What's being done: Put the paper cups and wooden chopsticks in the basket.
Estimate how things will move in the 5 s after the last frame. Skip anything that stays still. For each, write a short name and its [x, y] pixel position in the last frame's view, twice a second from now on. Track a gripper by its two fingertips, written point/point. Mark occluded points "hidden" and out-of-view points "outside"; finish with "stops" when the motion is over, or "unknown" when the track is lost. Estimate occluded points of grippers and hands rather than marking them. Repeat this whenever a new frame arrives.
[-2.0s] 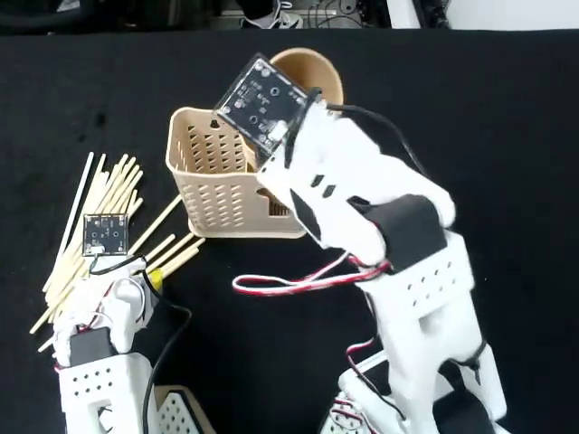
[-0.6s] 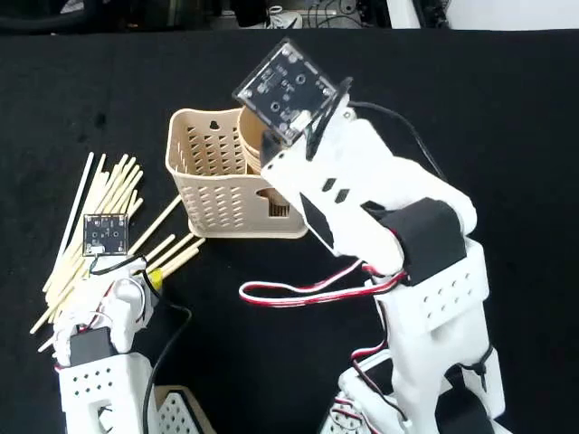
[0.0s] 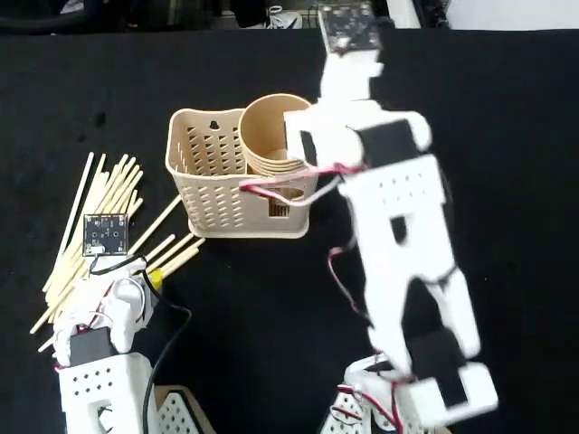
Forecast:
brown paper cup: [277, 139] [278, 134] [310, 130] [352, 128] [355, 131] [357, 128] stops
stack of paper cups: [276, 154] [278, 148] [308, 144] [350, 140] [353, 145] stops
beige plastic basket: [242, 173] [244, 167] [272, 163] [318, 155] stops
wooden chopstick: [129, 302] [129, 302] [129, 302] [129, 302] [129, 302] [129, 302] [129, 302] [129, 302] [129, 302] [131, 289] [134, 288]
wooden chopstick: [136, 292] [136, 292] [132, 295] [132, 295] [132, 295] [132, 295] [132, 295] [132, 295] [132, 295] [130, 284] [129, 278]
left gripper: [149, 294]/[157, 289] [149, 294]/[157, 289] [149, 294]/[157, 289] [149, 294]/[157, 289] [149, 294]/[157, 289] [149, 290]/[160, 289] [148, 279]/[168, 289] [148, 269]/[176, 289] [154, 264]/[175, 281] [172, 247]/[184, 259] [168, 185]/[183, 192]
right gripper: [297, 140]/[327, 136] [303, 147]/[326, 145] [342, 145]/[355, 143] [387, 146]/[403, 145] [395, 143]/[420, 142] [415, 150]/[444, 150] [424, 207]/[444, 207] [433, 264]/[445, 264] [434, 277]/[445, 277] stops

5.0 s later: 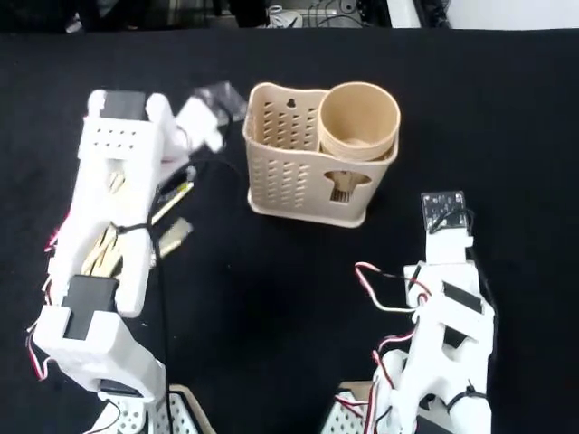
wooden chopstick: [94, 237] [96, 237] [97, 237] [97, 237] [93, 230] [116, 192] [179, 107] [242, 23] [248, 53] [254, 61] [260, 84]
wooden chopstick: [128, 282] [131, 289] [134, 294] stops
wooden chopstick: [134, 288] [164, 283] [188, 279] stops
wooden chopstick: [129, 278] [144, 271] [156, 265] stops
wooden chopstick: [90, 223] [90, 223] [90, 223] [90, 223] [75, 201] [66, 187] stops
wooden chopstick: [93, 232] [93, 232] [93, 232] [93, 232] [85, 219] [80, 212] stops
left gripper: [168, 185]/[183, 192] [139, 169]/[159, 179] [118, 162]/[142, 175] [128, 192]/[153, 212] [134, 176]/[148, 187] [153, 140]/[161, 145] [193, 76]/[202, 78] [233, 11]/[242, 11] [240, 25]/[249, 25] [242, 18]/[252, 18] [251, 38]/[265, 31]

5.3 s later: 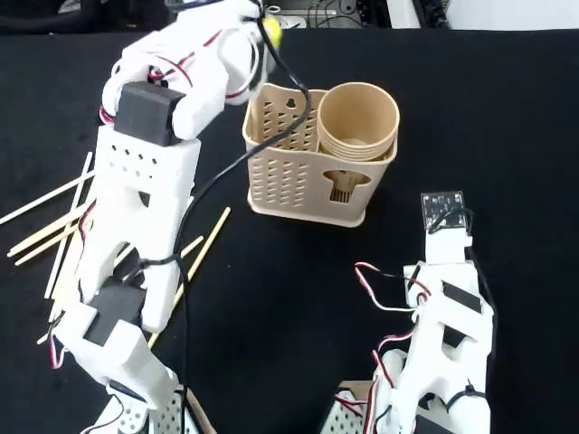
wooden chopstick: [263, 98] [295, 122] [308, 132] stops
wooden chopstick: [135, 241] [135, 241] [133, 242] [131, 242] [127, 235] [113, 198] [120, 127] [210, 81] [248, 73] [277, 104] [297, 122]
wooden chopstick: [156, 265] [156, 265] [172, 267] [198, 272] [221, 275] [226, 274] stops
left gripper: [256, 50]/[273, 38] [162, 116]/[191, 125] [133, 159]/[160, 173] [147, 186]/[164, 196] [155, 197]/[164, 203] [137, 145]/[146, 147] [109, 81]/[118, 80] [199, 31]/[212, 31] [236, 31]/[249, 31] [231, 76]/[261, 81] [182, 172]/[218, 187]

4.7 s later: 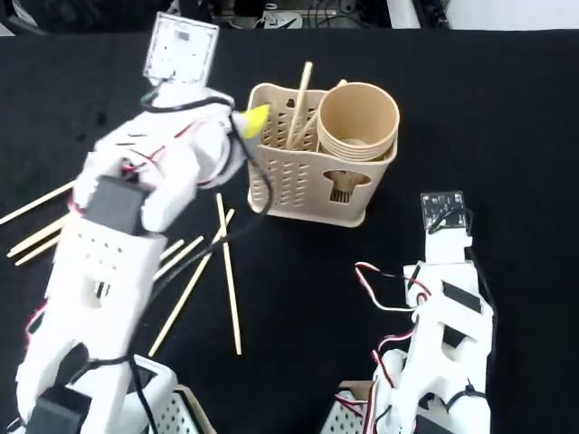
wooden chopstick: [134, 294] [134, 294] [134, 294] [130, 294] [127, 294] [126, 292] [122, 284] [122, 215] [190, 60] [253, 80] [288, 110]
wooden chopstick: [112, 295] [112, 295] [112, 295] [113, 295] [110, 290] [94, 270] [78, 247] [77, 246] [80, 252] stops
left gripper: [226, 98]/[269, 106] [152, 222]/[184, 241] [158, 245]/[182, 265] [164, 244]/[175, 253] [157, 249]/[174, 263] [158, 255]/[174, 270] [161, 245]/[170, 253] [151, 169]/[161, 173] [179, 16]/[193, 18] [246, 43]/[260, 45] [267, 95]/[284, 98]

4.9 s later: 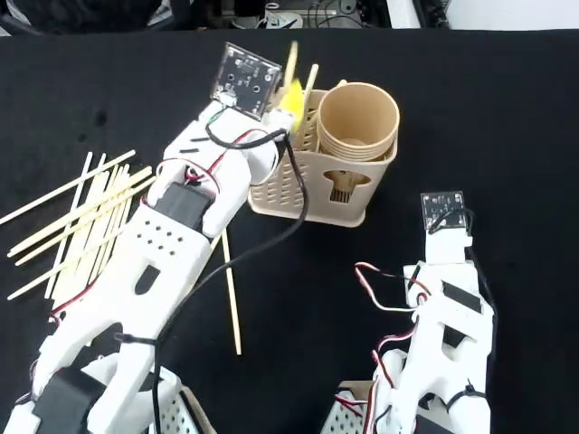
wooden chopstick: [285, 104] [299, 135] [299, 135] [302, 134] [308, 136] stops
wooden chopstick: [192, 282] [192, 282] [192, 282] [192, 282] [177, 282] [140, 222] [243, 63] [281, 86] [299, 107] [312, 128] [312, 128]
left gripper: [284, 80]/[296, 80] [199, 156]/[235, 168] [181, 240]/[208, 256] [191, 252]/[213, 266] [188, 261]/[199, 269] [149, 194]/[158, 199] [226, 34]/[242, 35] [276, 75]/[288, 76] [249, 138]/[271, 139] [203, 206]/[239, 208] [201, 239]/[242, 235]

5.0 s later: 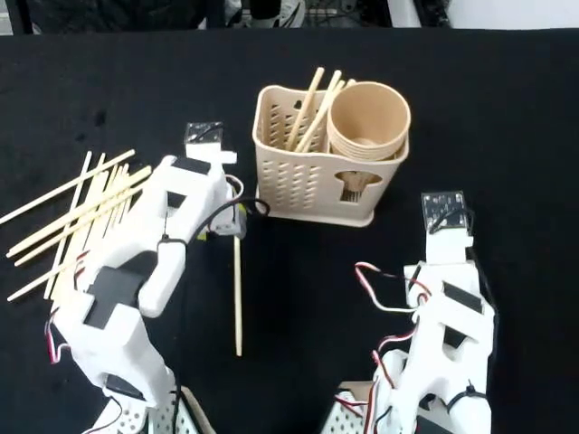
wooden chopstick: [238, 275] [222, 276] [190, 279] [170, 235] [186, 127] [237, 67] [253, 94] [269, 120] [272, 126] stops
wooden chopstick: [81, 255] [81, 255] [81, 255] [81, 255] [81, 255] [81, 255] [81, 255] [81, 255] [81, 255] [74, 248] [61, 236]
wooden chopstick: [80, 212] [80, 212] [80, 212] [80, 212] [80, 212] [80, 212] [80, 212] [80, 212] [80, 212] [74, 210] [66, 203]
left gripper: [201, 239]/[242, 235] [190, 241]/[223, 238] [184, 239]/[196, 237] [163, 193]/[174, 193] [166, 92]/[179, 92] [193, 55]/[212, 58] [161, 115]/[186, 126] [129, 176]/[160, 194] [115, 184]/[143, 203] [118, 174]/[130, 183] [115, 156]/[124, 162]

